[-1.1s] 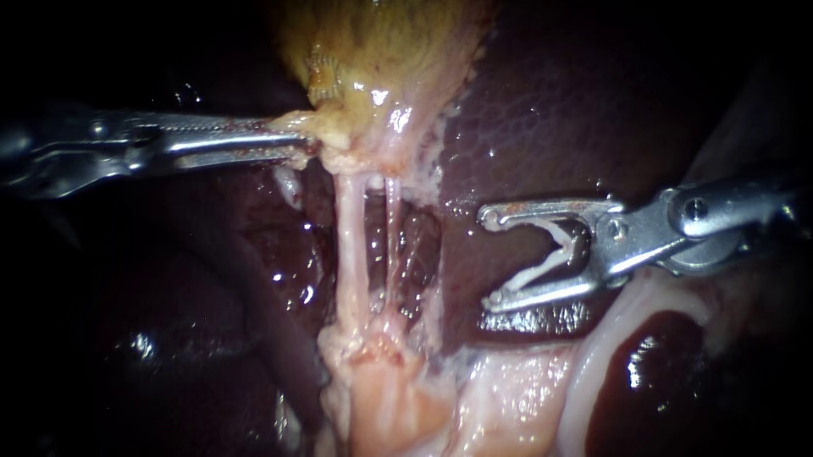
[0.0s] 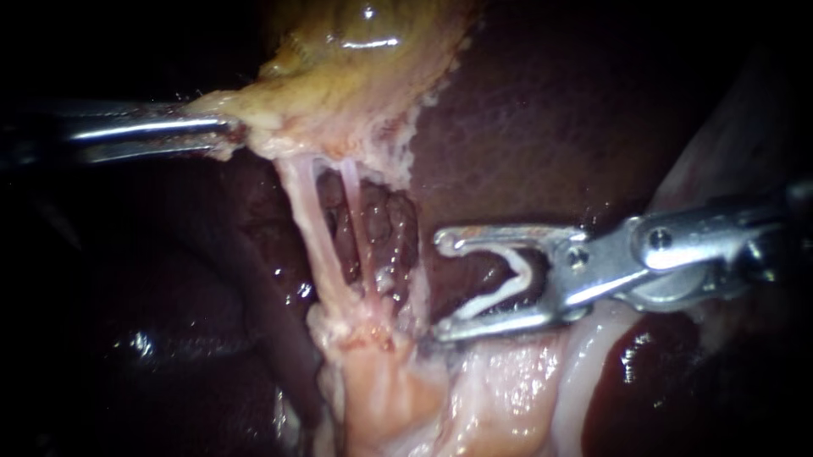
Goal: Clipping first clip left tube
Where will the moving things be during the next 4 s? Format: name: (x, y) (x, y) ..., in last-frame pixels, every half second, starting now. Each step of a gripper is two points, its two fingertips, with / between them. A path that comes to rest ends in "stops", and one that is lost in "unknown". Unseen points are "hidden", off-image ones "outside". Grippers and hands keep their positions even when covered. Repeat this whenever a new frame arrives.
white surgical clip: (489, 279) (401, 314) (377, 298) (336, 308) (310, 331) (304, 365) (292, 362) (287, 361) (286, 359)
thick pale tube: (316, 236) (319, 236) (318, 237) (311, 240) (304, 250) (298, 268) stops
right gripper: (438, 240)/(434, 333) (356, 275)/(347, 366) (333, 267)/(328, 345) (293, 276)/(285, 356) (266, 300)/(256, 380) (257, 339)/(248, 411) (247, 347)/(242, 387) (241, 353)/(239, 369) (239, 350)/(236, 367)

